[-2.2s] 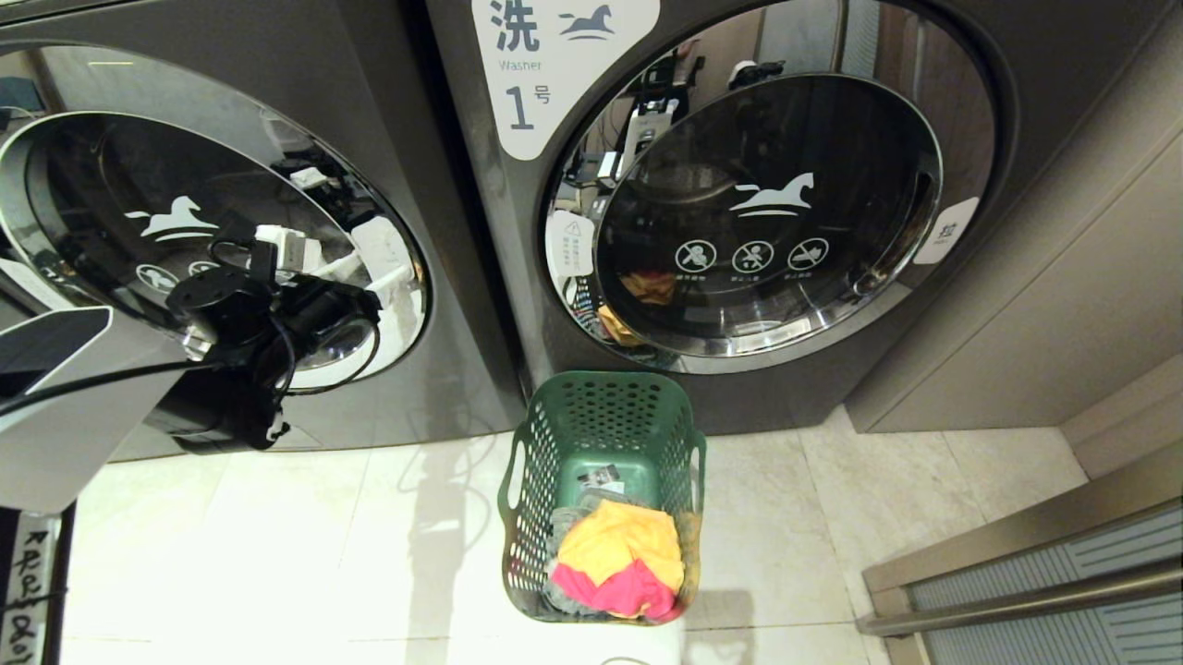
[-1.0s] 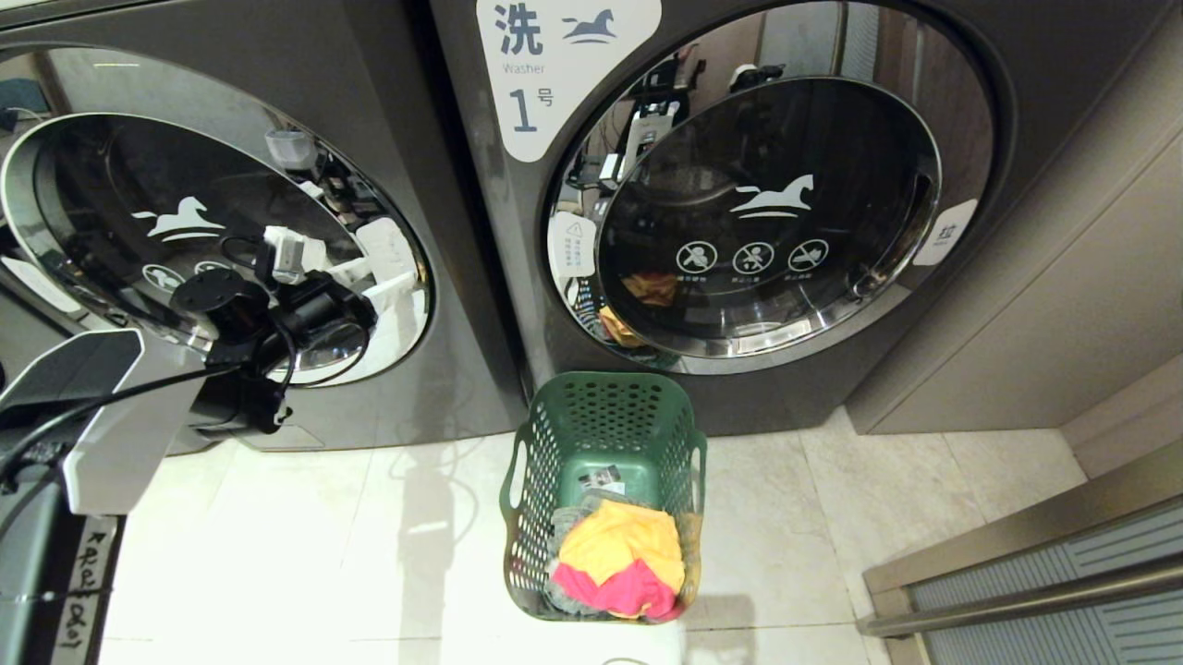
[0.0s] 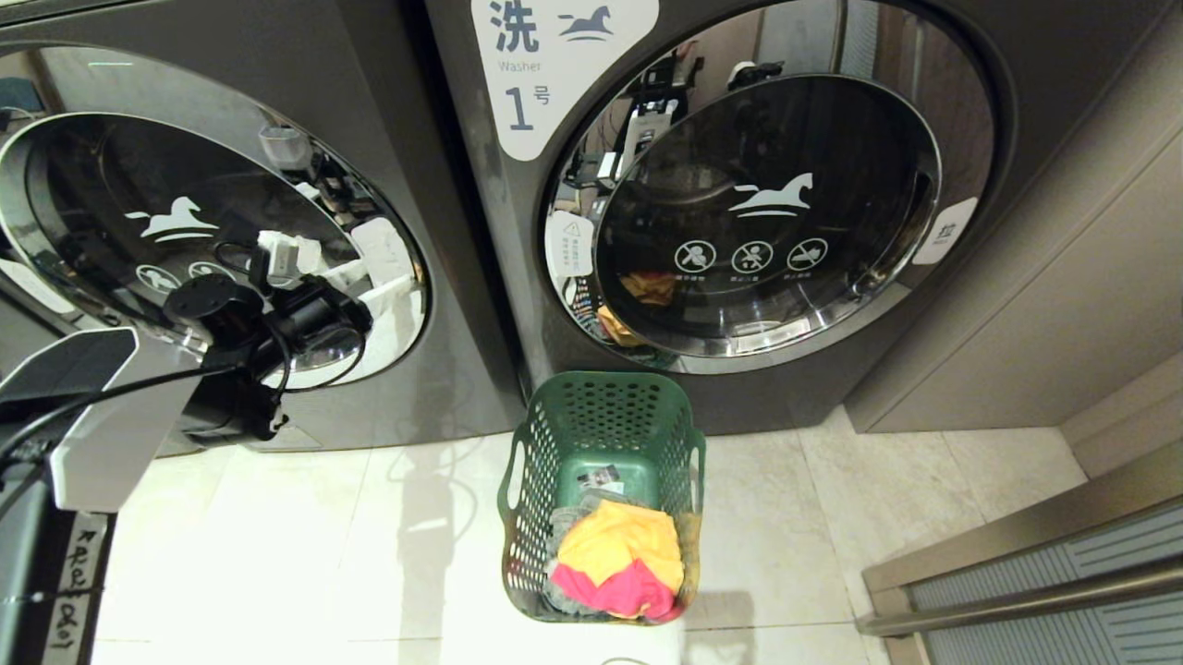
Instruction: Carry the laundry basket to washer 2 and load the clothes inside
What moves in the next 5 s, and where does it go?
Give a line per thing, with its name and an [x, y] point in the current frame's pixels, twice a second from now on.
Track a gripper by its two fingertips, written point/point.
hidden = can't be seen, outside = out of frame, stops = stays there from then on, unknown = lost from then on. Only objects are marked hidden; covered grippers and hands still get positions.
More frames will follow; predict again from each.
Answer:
robot's left gripper: [367, 261]/[401, 280] [366, 258]/[400, 280] [371, 255]/[403, 279] [375, 251]/[406, 276] [387, 258]/[414, 288] [402, 257]/[428, 286] [423, 255]/[447, 285] [429, 265]/[448, 297] [433, 269]/[448, 303] [430, 279]/[444, 310] [426, 288]/[436, 320]

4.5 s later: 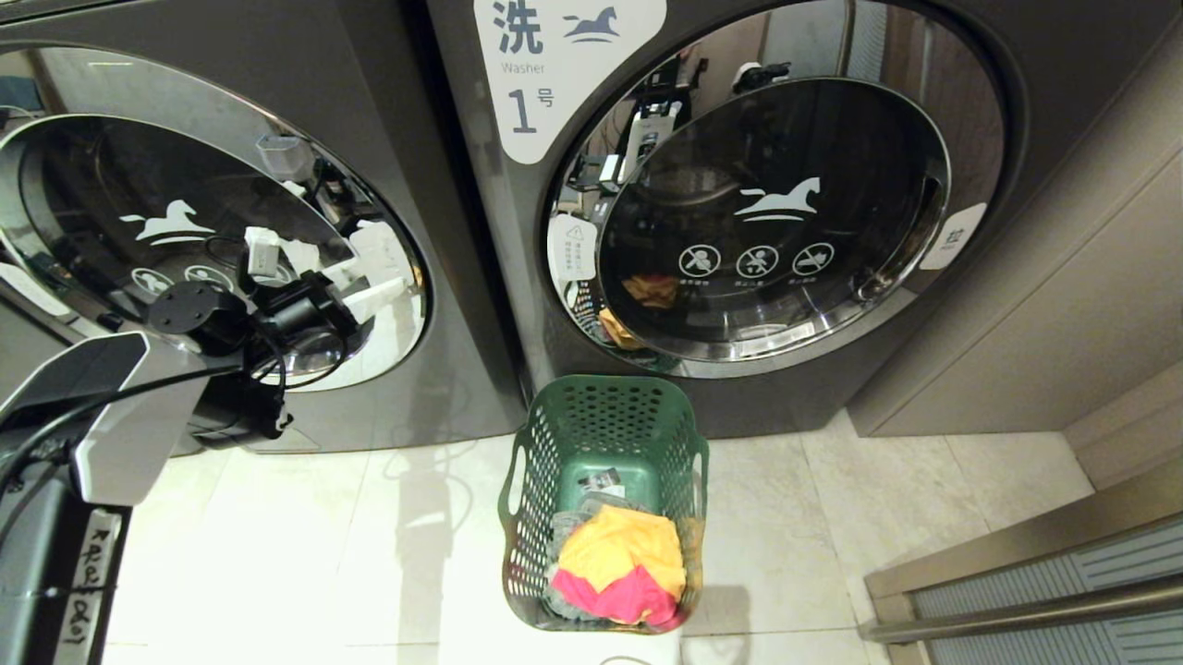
round glass door of washer 2: [196, 225] [195, 231] [193, 234] [188, 236] [184, 238] [165, 259] [140, 319] [90, 411] [33, 462] [17, 474] [14, 476]
robot's left gripper: [430, 279]/[443, 310] [426, 291]/[436, 323] [419, 294]/[430, 325] [357, 297]/[370, 323] [311, 294]/[326, 319] [189, 239]/[210, 265] outside outside outside [129, 647]/[133, 648] outside

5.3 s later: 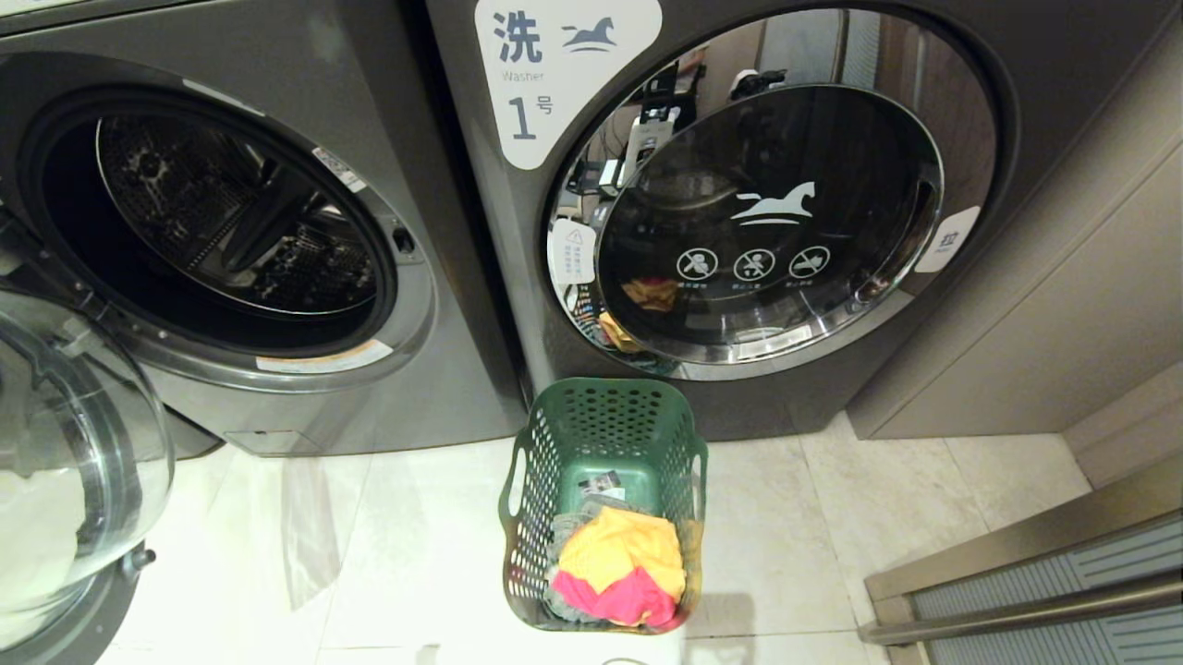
round glass door of washer 2: [13, 477] [30, 466] [49, 453] [65, 443] [68, 441] [39, 459] [11, 475] [3, 480] [1, 478] [0, 473] [0, 468]
robot's left gripper: outside outside outside [94, 281]/[99, 282] [60, 311]/[65, 313] outside outside outside stops

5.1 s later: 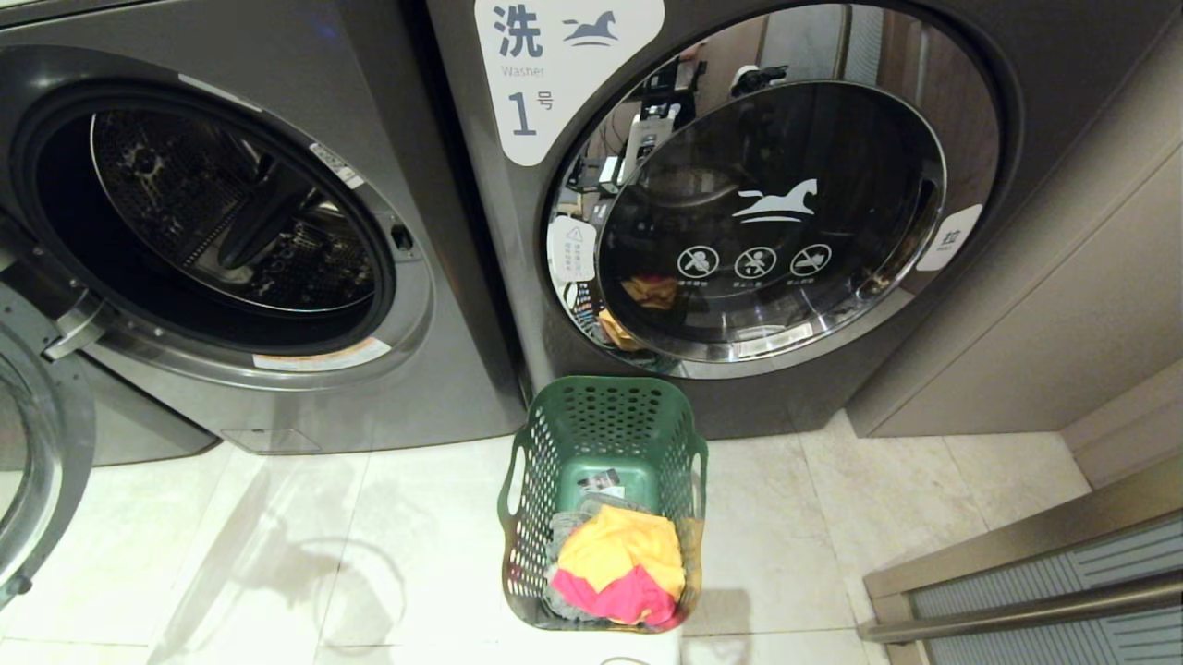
round glass door of washer 2: [0, 467] [0, 461] [0, 451] [0, 432] [0, 413] [0, 399] [0, 399] [0, 399] [0, 401] [1, 407] [4, 417]
yellow garment: [621, 550] [621, 550] [621, 550] [621, 550] [621, 550] [621, 550] [621, 550] [621, 550] [622, 555] [622, 567] [621, 581]

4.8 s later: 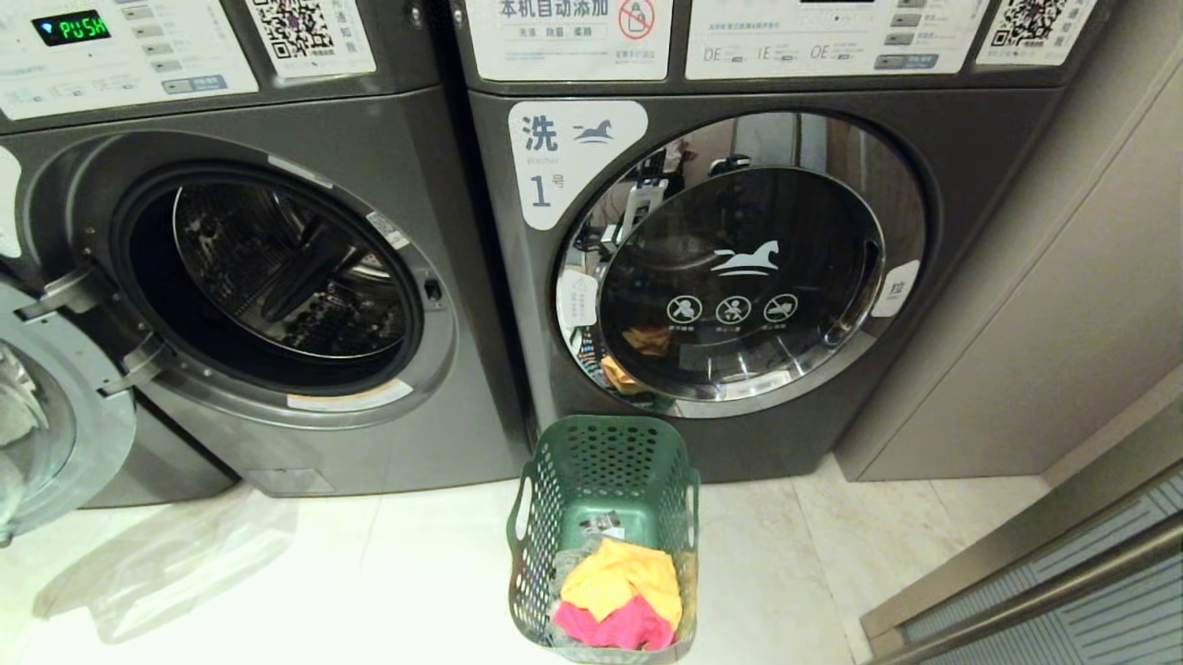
round glass door of washer 2: [4, 416] [5, 419] [6, 419] [20, 421] [41, 423] [77, 425] [123, 425] [155, 423] [155, 422] [148, 417] [121, 405]
yellow garment: [621, 580] [621, 582] [627, 584] [684, 584] [741, 582] [800, 582] [853, 580] [884, 580] [884, 579] [887, 573] [894, 553]

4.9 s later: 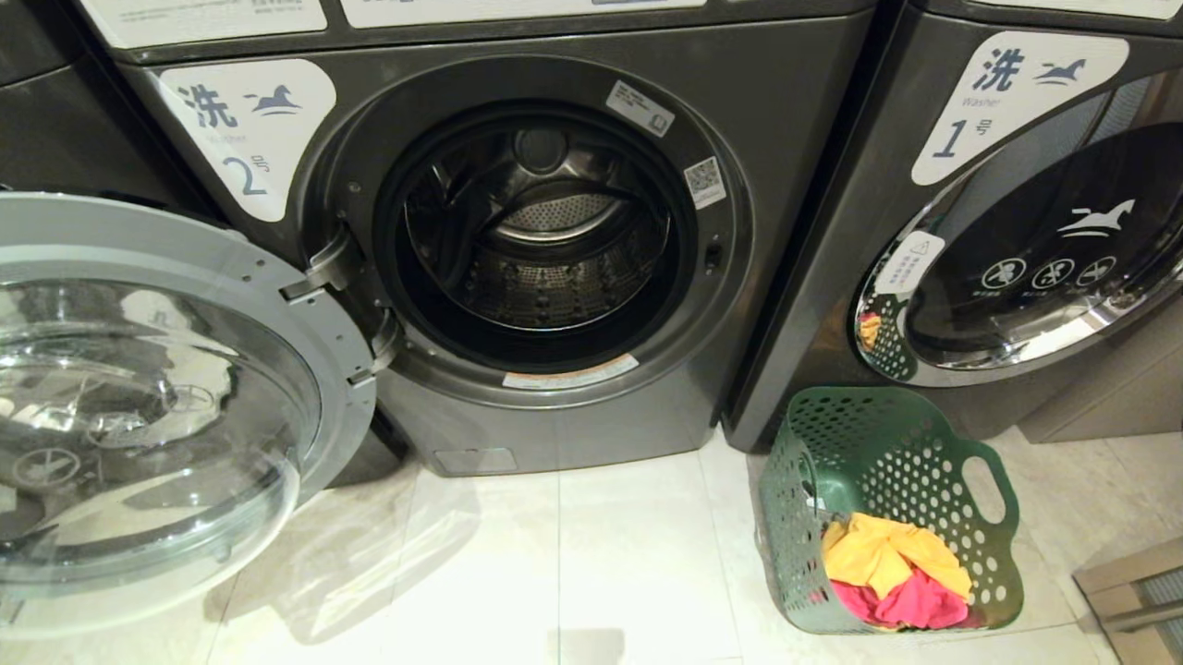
round glass door of washer 2: [126, 406] [92, 396] [66, 391] [60, 388] stops
yellow garment: [893, 556] [903, 532] [917, 515] stops
robot's right gripper: outside outside outside outside outside [1127, 504]/[1132, 505] [992, 501]/[1010, 506] [951, 521]/[1010, 544] [908, 516]/[968, 544] [887, 500]/[946, 526] [899, 516]/[928, 529]

